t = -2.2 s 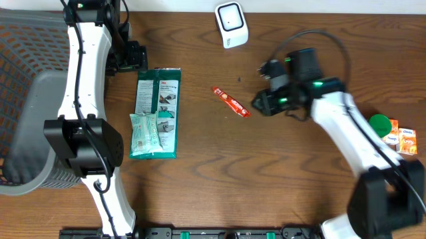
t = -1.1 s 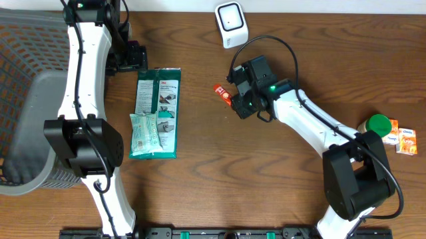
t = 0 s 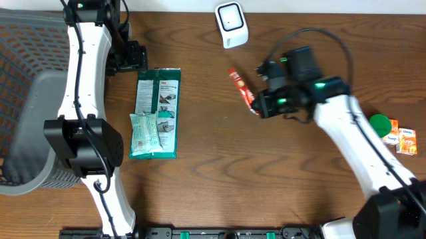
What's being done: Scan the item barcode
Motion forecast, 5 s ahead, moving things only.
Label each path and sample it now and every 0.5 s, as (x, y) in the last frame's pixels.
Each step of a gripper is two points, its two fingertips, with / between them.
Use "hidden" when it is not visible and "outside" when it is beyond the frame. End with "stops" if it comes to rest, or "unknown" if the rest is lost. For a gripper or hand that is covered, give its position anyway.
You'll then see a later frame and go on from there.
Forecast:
red stick sachet: (244, 91) (256, 89) (267, 85) (265, 77) (251, 60) (246, 12) (226, 26) (231, 26) (240, 21) (295, 33) (342, 74)
robot's right gripper: (254, 106)/(254, 106) (273, 106)/(273, 106) (271, 101)/(271, 101) (270, 97)/(270, 97) (259, 67)/(259, 67) (249, 25)/(249, 25) (233, 43)/(233, 43) (238, 43)/(238, 43) (246, 41)/(246, 41) (307, 45)/(307, 45) (347, 89)/(347, 89)

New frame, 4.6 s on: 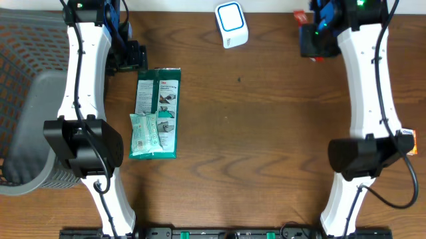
red stick sachet: (308, 36) (350, 84) (351, 100) stops
small mint wipes packet: (146, 133) (146, 133) (146, 133) (146, 133) (146, 133) (146, 133) (146, 133) (146, 133) (174, 128) (208, 132) (226, 132)
robot's right gripper: (316, 54)/(316, 54) (350, 96)/(351, 97) (336, 82)/(362, 100) (237, 81)/(263, 86) (152, 132)/(172, 121) (150, 133)/(162, 126) (143, 133)/(154, 128) (152, 133)/(152, 133) (187, 114)/(187, 114) (226, 132)/(227, 132) (236, 124)/(241, 124)

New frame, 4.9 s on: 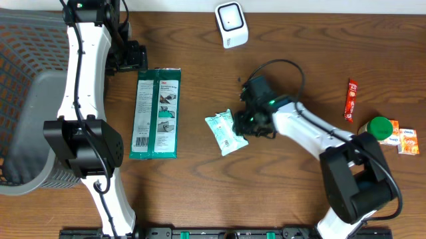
robot's right gripper: (234, 128)/(247, 128) (227, 112)/(227, 112) (220, 120)/(220, 120) (222, 114)/(222, 114) (226, 150)/(227, 150) (222, 141)/(222, 141) (227, 140)/(227, 140) (225, 148)/(226, 148) (222, 115)/(235, 110) (226, 128)/(233, 124) (246, 117)/(254, 118)

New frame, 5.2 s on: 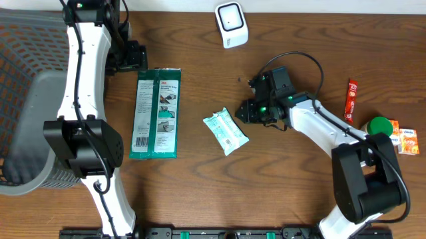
small mint wipes packet: (226, 131) (222, 130) (219, 129) (235, 128) (239, 128) (240, 127) (240, 127) (240, 127) (240, 121) (240, 113) (246, 97)
robot's right gripper: (236, 114)/(245, 115) (203, 133)/(205, 132) (206, 135)/(206, 135) (220, 124)/(222, 123) (225, 91)/(243, 87) (234, 122)/(248, 120) (233, 113)/(250, 111) (238, 112)/(254, 112) (239, 119)/(239, 119) (238, 100)/(238, 100) (247, 94)/(247, 94)

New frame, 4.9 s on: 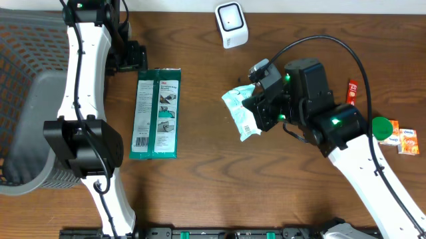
small mint wipes packet: (243, 112) (259, 35) (252, 9) (239, 6) (228, 5) (224, 11) (223, 19) (236, 22) (273, 64) (316, 97) (343, 112)
robot's right gripper: (245, 101)/(245, 101) (263, 23)/(263, 23) outside outside outside (218, 11)/(218, 11) (217, 20)/(217, 20) (233, 12)/(233, 12) (263, 64)/(263, 64) (316, 92)/(316, 92) (324, 90)/(356, 91)

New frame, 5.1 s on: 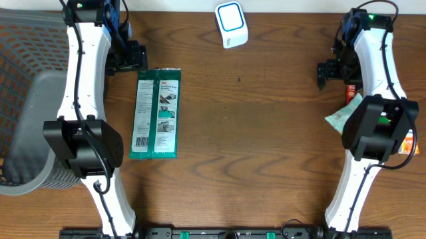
flat green 3M package: (156, 114) (156, 114) (156, 114) (156, 114) (156, 114) (156, 114) (156, 114) (162, 117) (170, 121) (177, 121) (189, 124)
robot's left gripper: (114, 73)/(143, 70) (114, 73)/(143, 70) (114, 73)/(143, 70) (116, 74)/(144, 71) (133, 84)/(141, 82) (133, 104)/(135, 103) (132, 113)/(136, 112) (139, 118)/(142, 117) (148, 120)/(152, 119) (158, 120)/(161, 119) (163, 122)/(164, 122)
robot's right gripper: (320, 88)/(352, 90) (291, 88)/(312, 94) (212, 100)/(234, 100) (184, 112)/(207, 110) (182, 111)/(206, 109) (182, 111)/(206, 110) (180, 111)/(204, 111) (173, 118)/(196, 119) (161, 131)/(184, 131) (172, 125)/(183, 125) (181, 128)/(181, 128)

